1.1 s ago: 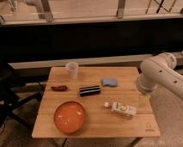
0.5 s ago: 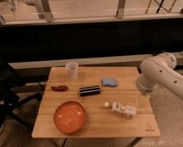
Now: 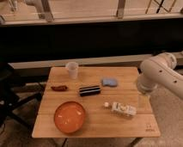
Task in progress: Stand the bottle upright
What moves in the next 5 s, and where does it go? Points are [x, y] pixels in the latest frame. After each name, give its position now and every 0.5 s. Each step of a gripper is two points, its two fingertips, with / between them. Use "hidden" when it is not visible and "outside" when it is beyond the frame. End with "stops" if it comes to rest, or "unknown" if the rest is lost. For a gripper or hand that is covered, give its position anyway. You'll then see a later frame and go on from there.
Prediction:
robot's right gripper: [141, 106]/[136, 85] [141, 106]/[136, 85] [141, 106]/[136, 85] [141, 106]/[135, 86] [135, 110]/[130, 90] [132, 111]/[127, 92] [131, 111]/[125, 93] [129, 112]/[123, 95] [128, 114]/[123, 97] [127, 115]/[121, 98] [126, 116]/[119, 99]

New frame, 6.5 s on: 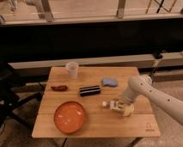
clear plastic bottle with white label: [119, 108] [119, 108] [119, 108] [119, 108] [119, 108] [119, 108] [119, 108] [119, 107] [119, 106] [119, 105] [118, 104]
robot's right gripper: [125, 116]/[119, 98] [126, 115]/[121, 96] [121, 116]/[118, 97] [115, 117]/[112, 98] [111, 115]/[110, 96] [111, 112]/[110, 94] [114, 111]/[113, 94] [114, 109]/[113, 98] [114, 105]/[114, 103] [113, 104]/[113, 103] [113, 102]/[113, 101]

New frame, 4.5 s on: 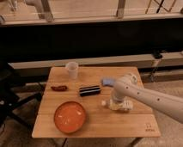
clear plastic bottle with white label: [119, 105] [118, 104] [116, 102] [116, 101] [116, 100] [117, 100] [118, 100] stops
robot's right gripper: [113, 104]/[113, 103] [113, 102]/[113, 101] [112, 101]/[111, 100] [112, 100]/[112, 99] [113, 99]/[113, 98] [114, 100]/[113, 99] [114, 100]/[114, 99] [114, 99]/[114, 98] [116, 99]/[115, 98] [117, 100]/[116, 99] [116, 101]/[115, 100]

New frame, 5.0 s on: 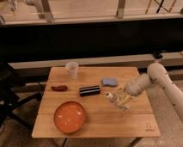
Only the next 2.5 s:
clear plastic bottle with white label: [118, 102] [117, 102] [115, 103] [114, 103] stops
robot's right gripper: [116, 101]/[115, 100] [115, 101]/[115, 100] [114, 101]/[113, 100] [113, 101]/[112, 100] stops

